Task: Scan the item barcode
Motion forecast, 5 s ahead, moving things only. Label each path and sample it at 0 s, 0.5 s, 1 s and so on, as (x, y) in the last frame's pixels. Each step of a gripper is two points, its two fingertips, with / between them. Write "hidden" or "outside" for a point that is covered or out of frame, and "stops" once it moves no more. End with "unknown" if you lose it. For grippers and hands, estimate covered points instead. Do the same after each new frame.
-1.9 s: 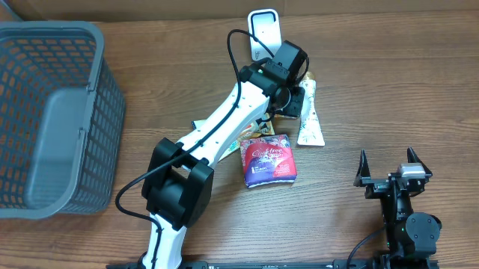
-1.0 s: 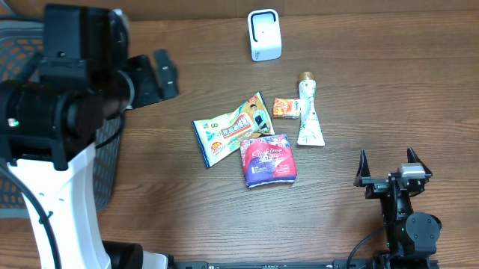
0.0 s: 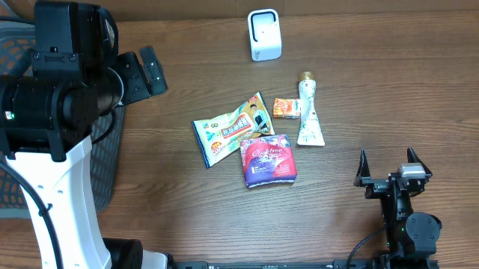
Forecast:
pink and purple Carefree pack: (268, 160) (268, 160) (268, 160) (268, 160) (268, 160) (268, 160) (270, 158) (275, 155) (264, 138) (245, 147) (269, 167)
robot's right gripper: (363, 151)/(407, 149) (323, 187)/(360, 154) (333, 191)/(371, 149) (325, 144)/(338, 115) (270, 156)/(304, 149) (252, 173)/(284, 154) (240, 189)/(265, 163) (260, 177)/(272, 166) (254, 151)/(254, 150) (244, 145)/(244, 145) (286, 151)/(296, 156)

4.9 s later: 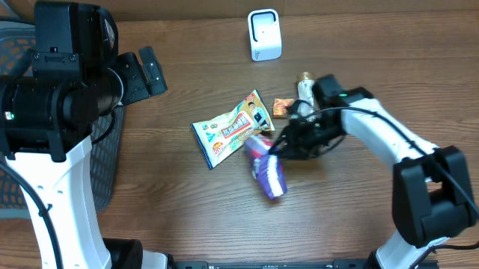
pink and purple Carefree pack: (266, 166) (280, 172) (280, 172) (280, 172) (284, 168) (296, 148) (299, 146) (311, 141) (323, 136) (365, 132) (379, 140)
small orange box: (287, 108) (287, 108) (287, 108) (287, 108) (286, 109) (283, 111) (278, 116) stops
robot's right gripper: (271, 154)/(276, 157) (322, 142)/(345, 150) (296, 139)/(322, 140) (274, 155)/(296, 147) (282, 160)/(296, 156) (311, 132)/(328, 135) (312, 127)/(348, 131) (303, 141)/(325, 144) (313, 143)/(314, 143) (377, 126)/(382, 126) (385, 136)/(390, 137)

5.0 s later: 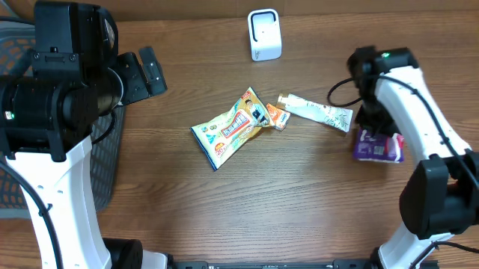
pink and purple Carefree pack: (379, 140) (345, 149) (340, 142) (338, 139) (338, 139) (338, 139) (341, 140) (337, 96) (332, 42) (272, 21) (266, 16)
robot's right gripper: (385, 136)/(390, 137) (317, 144)/(334, 144) (323, 119)/(364, 125) (364, 127)/(393, 149) (366, 136)/(385, 157) (345, 144)/(358, 160) (347, 150)/(354, 157) (358, 144)/(360, 146) (336, 53)/(338, 54) (274, 28)/(275, 29) (277, 27)/(278, 28)

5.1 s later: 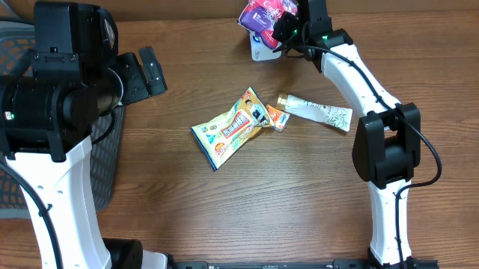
pink and purple Carefree pack: (268, 16) (327, 6) (438, 31) hidden hidden hidden hidden hidden hidden hidden hidden
robot's right gripper: (278, 28)/(280, 28) (308, 15)/(309, 16) (478, 58)/(478, 59) outside outside (388, 38)/(409, 52) (311, 101)/(332, 95) (315, 114)/(330, 107) (310, 113)/(330, 109) (307, 102)/(325, 98) (318, 104)/(318, 104)

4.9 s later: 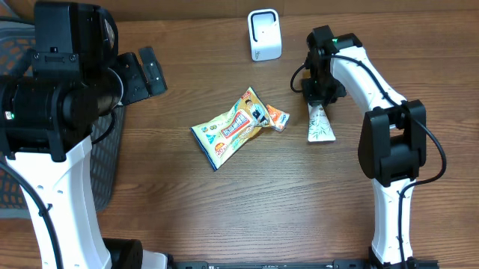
white tube with gold cap: (317, 108) (314, 88) (273, 37) (266, 23) (267, 18) (334, 16) (432, 58) (477, 137) (477, 151) (478, 140) hidden
robot's right gripper: (316, 105)/(319, 104) (312, 75)/(313, 75) (277, 21)/(278, 21) outside (282, 6)/(282, 6) (303, 18)/(303, 18) outside outside outside outside outside

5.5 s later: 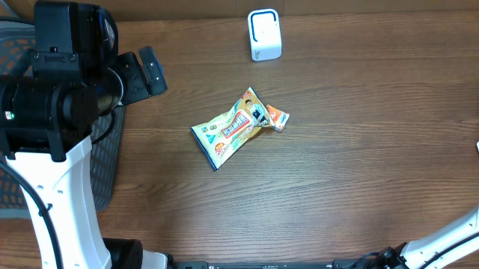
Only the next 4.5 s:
pale yellow printed packet: (232, 129) (232, 129) (232, 129) (232, 129) (232, 129) (235, 128) (249, 126) (255, 123) (254, 123) (251, 124)
small orange box: (276, 117) (276, 117) (276, 117) (276, 117) (276, 117) (279, 117) (292, 116) (296, 115) stops
robot's right gripper: outside outside (356, 34)/(375, 43) (251, 98)/(272, 87) (233, 117)/(253, 97) (235, 120)/(256, 99) (257, 109)/(265, 104) (267, 96)/(288, 86) (250, 134)/(271, 110) (231, 108)/(262, 113)

